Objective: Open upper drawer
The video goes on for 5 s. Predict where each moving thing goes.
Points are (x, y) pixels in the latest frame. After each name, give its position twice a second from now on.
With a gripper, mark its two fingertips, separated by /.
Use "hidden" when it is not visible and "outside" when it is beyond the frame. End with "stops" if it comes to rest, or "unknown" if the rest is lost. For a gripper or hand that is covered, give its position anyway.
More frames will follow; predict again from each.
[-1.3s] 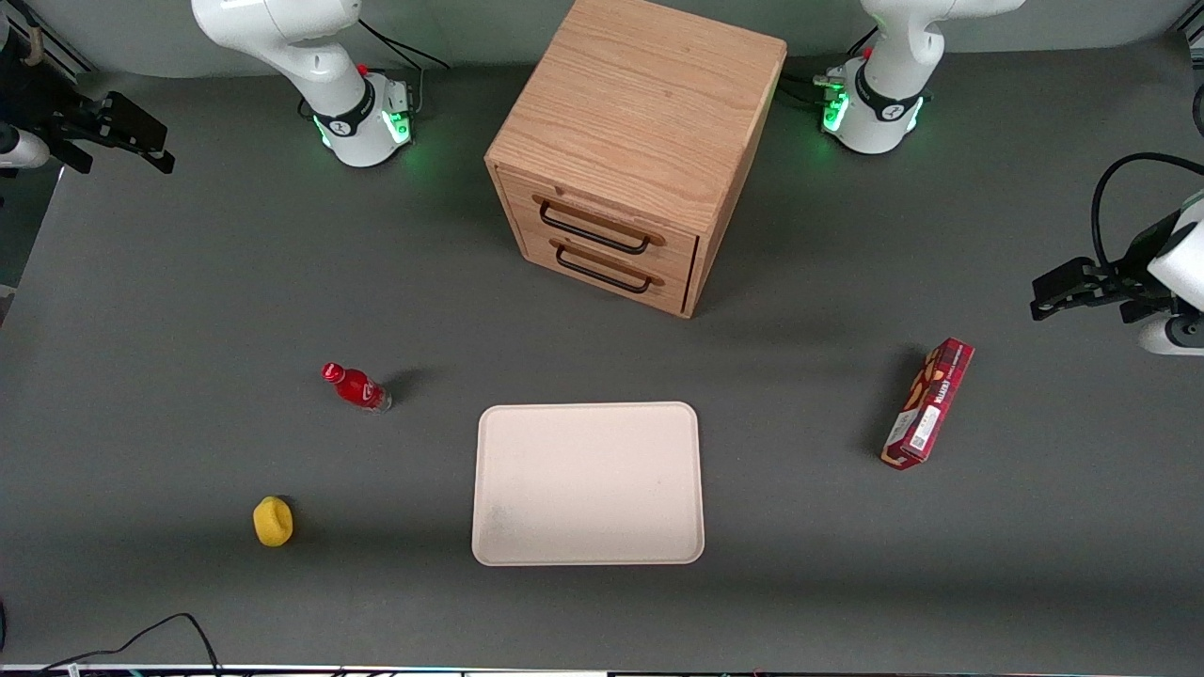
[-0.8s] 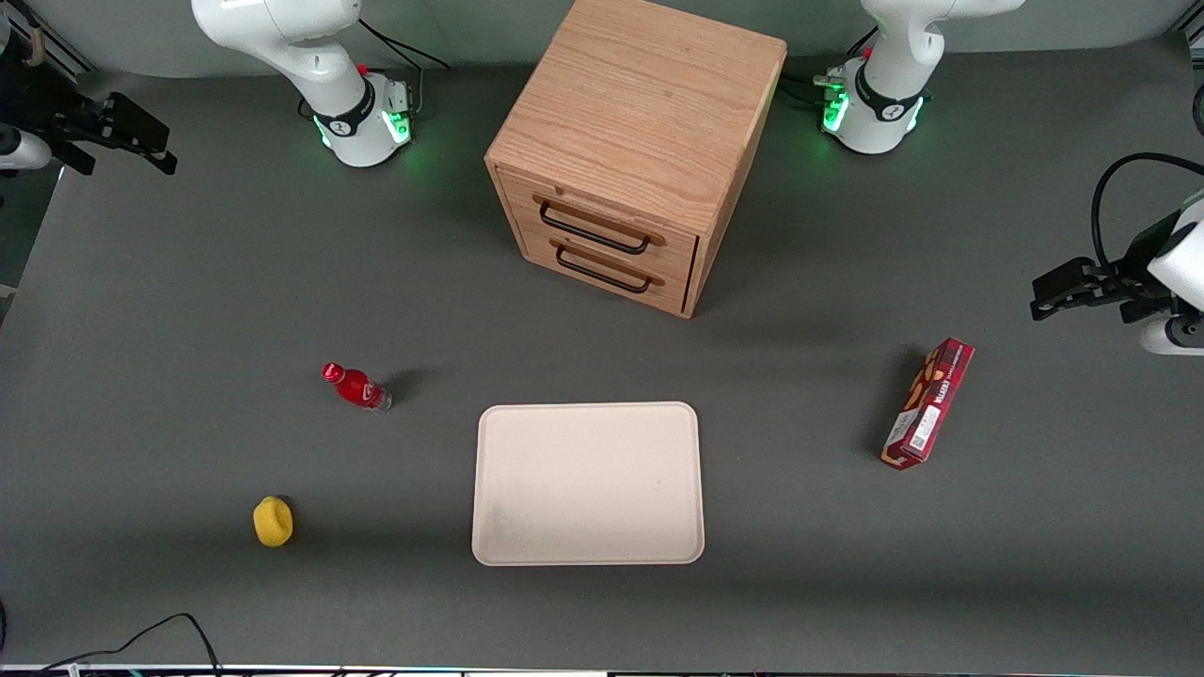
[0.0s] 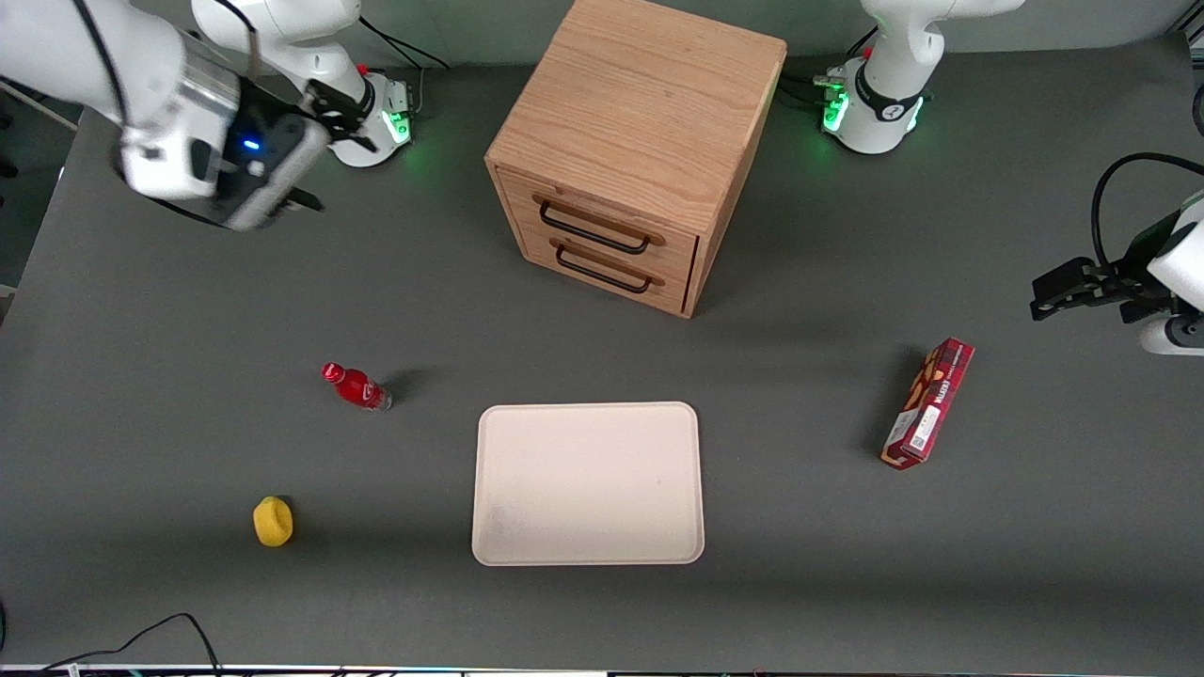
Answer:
upper wooden drawer with black handle: (626, 152) (626, 152) (626, 152) (626, 152) (626, 152) (622, 164) (610, 191) (595, 222) (581, 253) (569, 279) (561, 295)
gripper: (313, 201)/(365, 150) (472, 253)/(499, 192) (542, 273)/(564, 218) (567, 272)/(589, 218) (575, 284)/(599, 233) (579, 289)/(603, 239) (563, 337)/(589, 287) (544, 357)/(572, 308) (524, 395)/(554, 347) (499, 425)/(527, 374) (475, 444)/(498, 384)

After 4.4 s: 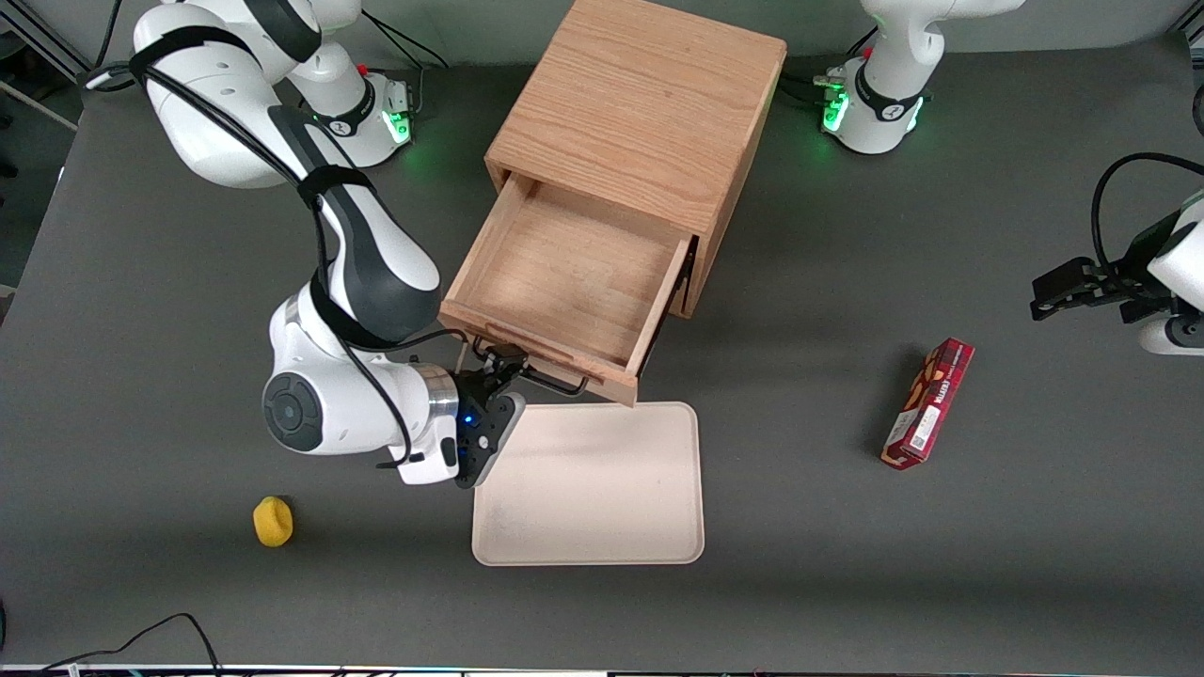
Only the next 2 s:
gripper: (503, 421)/(531, 370) (476, 446)/(500, 388) (411, 373)/(453, 307) (265, 249)/(342, 212) (107, 182)/(181, 172)

